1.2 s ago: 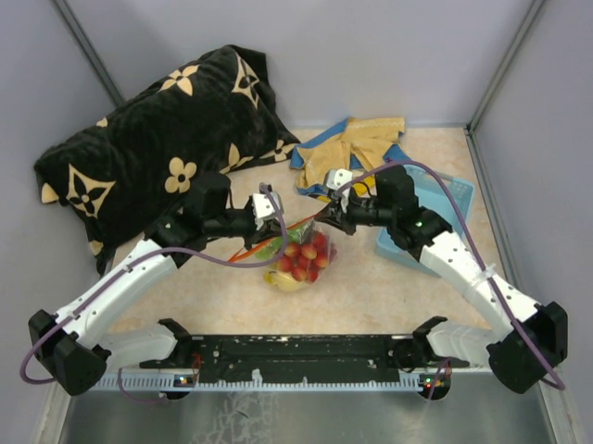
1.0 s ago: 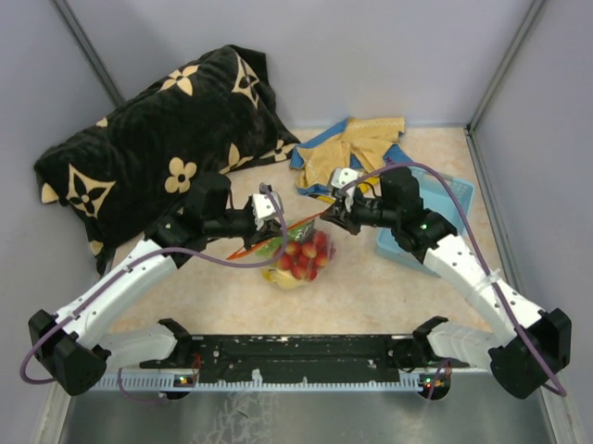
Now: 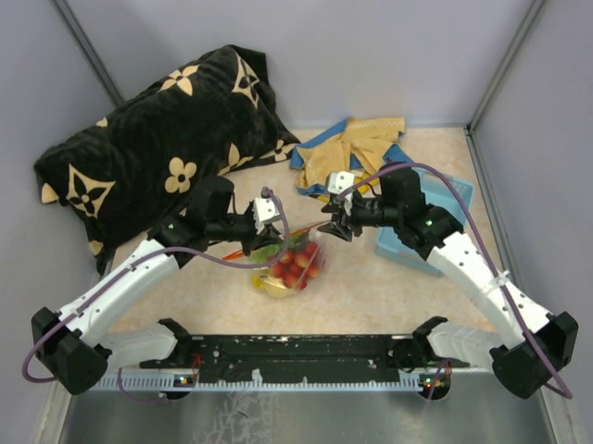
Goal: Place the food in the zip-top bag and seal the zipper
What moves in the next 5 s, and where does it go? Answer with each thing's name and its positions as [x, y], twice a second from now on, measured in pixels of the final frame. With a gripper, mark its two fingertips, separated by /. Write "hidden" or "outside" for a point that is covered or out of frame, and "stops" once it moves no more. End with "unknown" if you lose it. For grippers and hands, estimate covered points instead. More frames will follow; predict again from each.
clear zip-top bag of food with orange zipper: [284, 259] [285, 261] [286, 262] [291, 257] [303, 249] [307, 244] [307, 240] [300, 231] [279, 219] [273, 216] [273, 216]
robot's left gripper: [283, 240]/[283, 240] [285, 240]/[285, 240] [285, 239]/[285, 239] [280, 234]/[280, 234] [273, 235]/[273, 235] [263, 234]/[263, 234] [261, 232]/[261, 232] [249, 220]/[250, 221] [227, 234]/[234, 233] [187, 233]/[213, 225] [154, 242]/[184, 233]
robot's right gripper: [318, 227]/[321, 211] [300, 239]/[300, 224] [299, 233]/[299, 233] [315, 223]/[315, 223] [333, 214]/[333, 214] [338, 207]/[338, 207] [331, 202]/[337, 195] [363, 189]/[390, 177] [392, 213]/[421, 213] [412, 217]/[442, 221] [424, 219]/[456, 222]

